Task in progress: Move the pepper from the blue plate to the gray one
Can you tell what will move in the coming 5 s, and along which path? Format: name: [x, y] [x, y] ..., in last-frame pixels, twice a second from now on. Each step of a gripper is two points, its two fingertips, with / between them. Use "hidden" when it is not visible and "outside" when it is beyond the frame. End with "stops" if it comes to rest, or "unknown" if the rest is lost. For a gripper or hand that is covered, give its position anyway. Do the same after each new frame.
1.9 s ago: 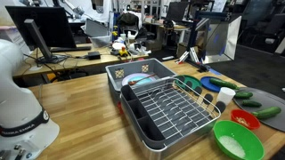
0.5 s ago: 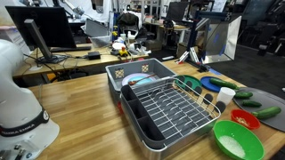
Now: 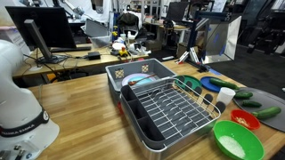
gripper: [266, 54]/[250, 53] [264, 53]/[248, 53] [256, 56]/[240, 52] [244, 64]/[228, 59] [243, 65]/[227, 59] [240, 68]/[225, 62] [235, 72]/[223, 64] [235, 72]/[222, 64] [233, 78]/[224, 70] [232, 80]/[224, 72] [232, 80]/[224, 73]

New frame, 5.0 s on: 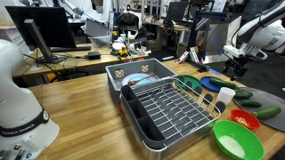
long dark green cucumber: [224, 84] [224, 84] [224, 84] [224, 84] [224, 84] [224, 83] [223, 81] [230, 76] [244, 78] [260, 85] [265, 92]
gripper: [232, 80]/[224, 73] [229, 84]/[226, 77] [226, 85]/[225, 79] [224, 86]/[223, 79] [222, 86]/[221, 80] [220, 86]/[220, 82] [218, 84]/[218, 81] [223, 78]/[223, 75] [235, 80]/[236, 77] [253, 84]/[256, 82] [254, 92]/[258, 90]

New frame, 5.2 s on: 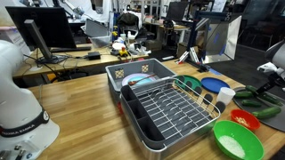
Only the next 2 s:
gripper: [255, 96]/[258, 93] [256, 96]/[260, 93] [254, 87]/[259, 80] [241, 73]/[244, 64] [235, 70]/[235, 60]

